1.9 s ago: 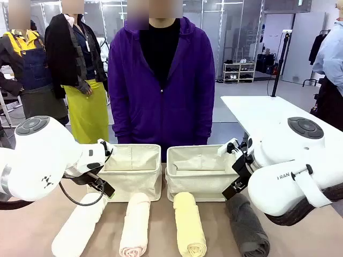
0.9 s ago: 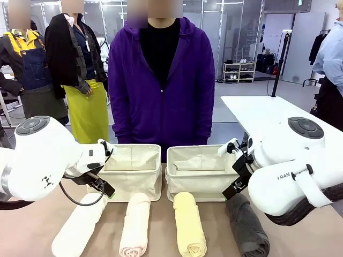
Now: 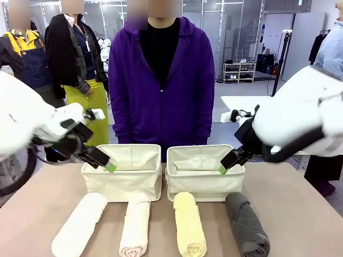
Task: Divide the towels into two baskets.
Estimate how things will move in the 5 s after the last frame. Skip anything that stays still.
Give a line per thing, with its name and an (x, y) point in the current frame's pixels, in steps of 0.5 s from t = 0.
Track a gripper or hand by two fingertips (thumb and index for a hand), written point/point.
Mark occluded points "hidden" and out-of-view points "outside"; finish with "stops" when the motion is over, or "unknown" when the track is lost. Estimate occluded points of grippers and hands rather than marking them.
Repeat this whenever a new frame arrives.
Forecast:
hand on the left: outside outside outside outside outside outside outside outside (143, 156)/(139, 163) (138, 156)/(133, 163) (131, 156)/(127, 163)
hand on the right: outside outside outside outside outside outside (195, 144)/(198, 149) (198, 138)/(203, 148) (200, 135)/(206, 148) (199, 136)/(205, 149) (195, 136)/(202, 149)
robot's left gripper: (114, 171)/(99, 166) (79, 145)/(75, 156) (17, 139)/(20, 156) outside outside stops
robot's right gripper: (239, 164)/(221, 171) (249, 155)/(241, 144) (313, 158)/(314, 136) outside outside outside outside outside outside outside (327, 172)/(314, 153)

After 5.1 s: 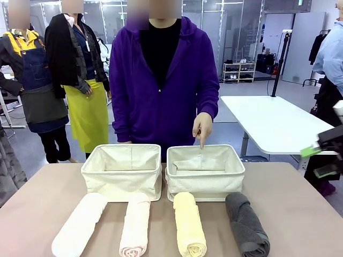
dark gray rolled towel: (247, 225) (247, 225) (247, 225) (247, 225) (247, 225) (249, 225) (250, 225) (251, 221) (252, 211) (253, 204) (250, 197)
robot's right gripper: (314, 174)/(300, 156) (283, 193)/(260, 183) (274, 199)/(248, 193) (261, 204)/(234, 201) (255, 210)/(228, 208) (254, 216)/(229, 216) (248, 218)/(236, 219) (246, 215)/(236, 215) (240, 199)/(232, 204) (238, 197)/(234, 205) (238, 194)/(235, 201)

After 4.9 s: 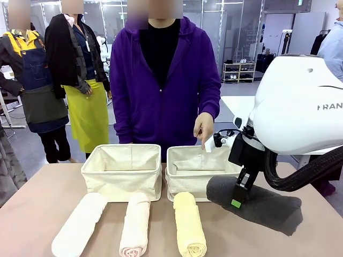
dark gray rolled towel: (255, 205) (229, 163) (208, 152) (206, 156) (206, 158) (205, 164) (202, 172) (201, 176) stops
hand on the right: (196, 136)/(203, 149) (195, 135)/(202, 148) (194, 135)/(201, 149) (184, 141)/(190, 148) outside outside outside outside outside outside (191, 157)/(195, 164)
robot's right gripper: (239, 197)/(235, 204) (218, 164)/(219, 172) (198, 152)/(199, 158) (196, 157)/(197, 163) (196, 157)/(197, 164) (194, 163)/(196, 174) (195, 160)/(198, 174) (196, 158)/(200, 173) (195, 159)/(199, 173) (196, 159)/(199, 173) (201, 149)/(204, 164)

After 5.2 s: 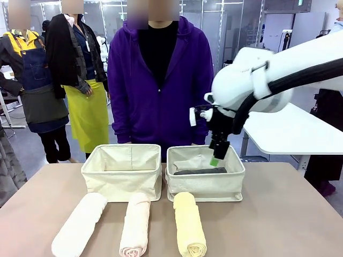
hand on the left: (130, 157)/(126, 164) (132, 157)/(127, 164) (133, 157)/(129, 164) (136, 152)/(132, 160) (130, 136)/(124, 146) (133, 141)/(127, 154) (131, 141)/(125, 154) (129, 140)/(123, 154) (126, 141)/(122, 154) stops
robot's left gripper: outside outside outside outside outside outside outside (41, 150)/(31, 165) (68, 172)/(48, 180) (77, 195)/(55, 198) (90, 212)/(67, 214)
robot's right gripper: (213, 150)/(214, 165) (262, 161)/(264, 164) (341, 177)/outside outside outside stops

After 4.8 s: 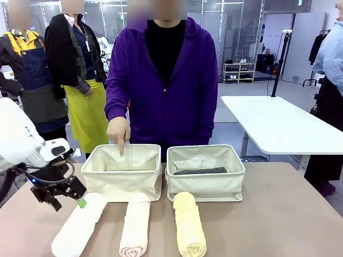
white rolled towel: (79, 226) (79, 226) (79, 226) (79, 226) (79, 226) (79, 226) (76, 225) (69, 213) (68, 195) (78, 179) (92, 162)
robot's left gripper: (84, 206)/(61, 208) (94, 218)/(71, 219) (97, 227)/(78, 227) (91, 228)/(83, 228) (92, 228)/(82, 228) (92, 228)/(82, 228) (89, 228)/(81, 228) (88, 218)/(79, 216) (73, 194)/(71, 189) (86, 185)/(88, 174) (88, 180)/(89, 170)

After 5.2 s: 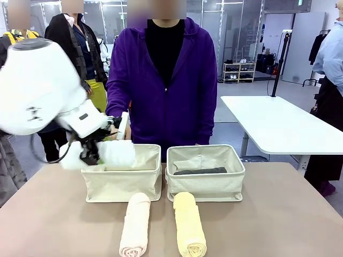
white rolled towel: (98, 155) (116, 151) (120, 153) (123, 160) (126, 168) stops
hand on the left: (126, 143)/(122, 157) (133, 135)/(131, 148) (147, 135)/(140, 144) outside outside outside outside outside outside outside outside
robot's left gripper: (100, 165)/(102, 156) (122, 156)/(125, 147) (123, 159)/(126, 151) (124, 164)/(127, 148) (125, 164)/(128, 146) (126, 164)/(129, 147) (126, 165)/(129, 147) (128, 160)/(129, 143) (130, 155)/(128, 141) stops

